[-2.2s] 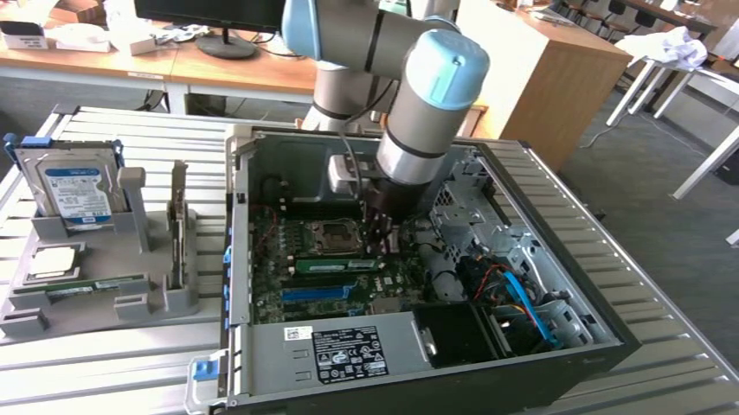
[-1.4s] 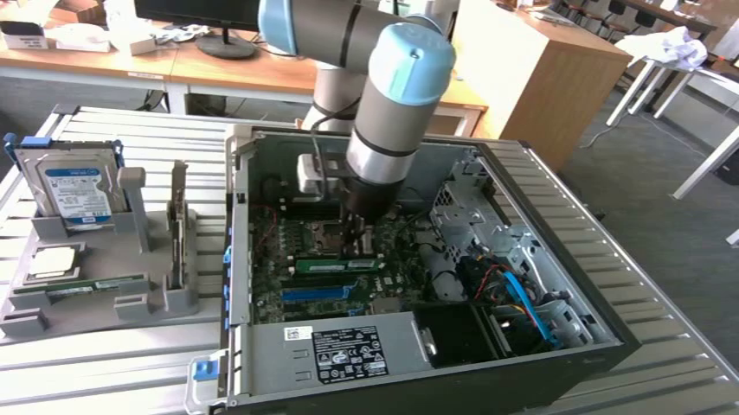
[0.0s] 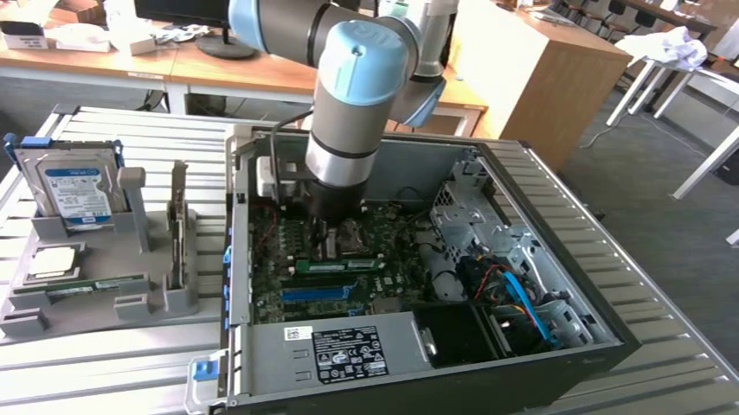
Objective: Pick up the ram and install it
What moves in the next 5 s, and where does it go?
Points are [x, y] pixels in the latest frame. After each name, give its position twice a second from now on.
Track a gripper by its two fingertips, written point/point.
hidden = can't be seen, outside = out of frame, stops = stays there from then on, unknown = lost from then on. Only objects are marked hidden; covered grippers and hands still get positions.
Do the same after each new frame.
gripper: [315, 262]/[315, 262] [314, 265]/[314, 266] [313, 266]/[313, 267] [315, 260]/[315, 261] [323, 259]/[323, 260] [336, 257]/[336, 258] [344, 255]/[344, 255] [346, 254]/[346, 254] [352, 255]/[352, 255] [357, 262]/[357, 263] [362, 261]/[362, 261]

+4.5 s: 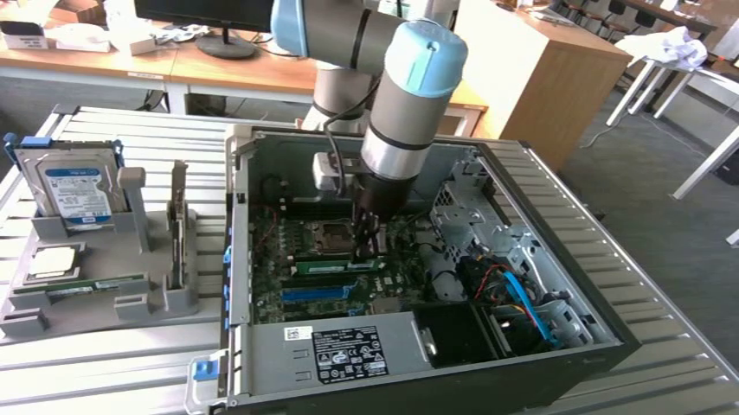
gripper: [357, 262]/[357, 263] [362, 261]/[362, 261] [368, 259]/[368, 259] [373, 255]/[373, 255] [379, 253]/[380, 253] [387, 251]/[387, 252] [394, 249]/[394, 250] [399, 247]/[399, 247] [404, 241]/[404, 242] [409, 236]/[410, 237] [415, 234]/[415, 234]

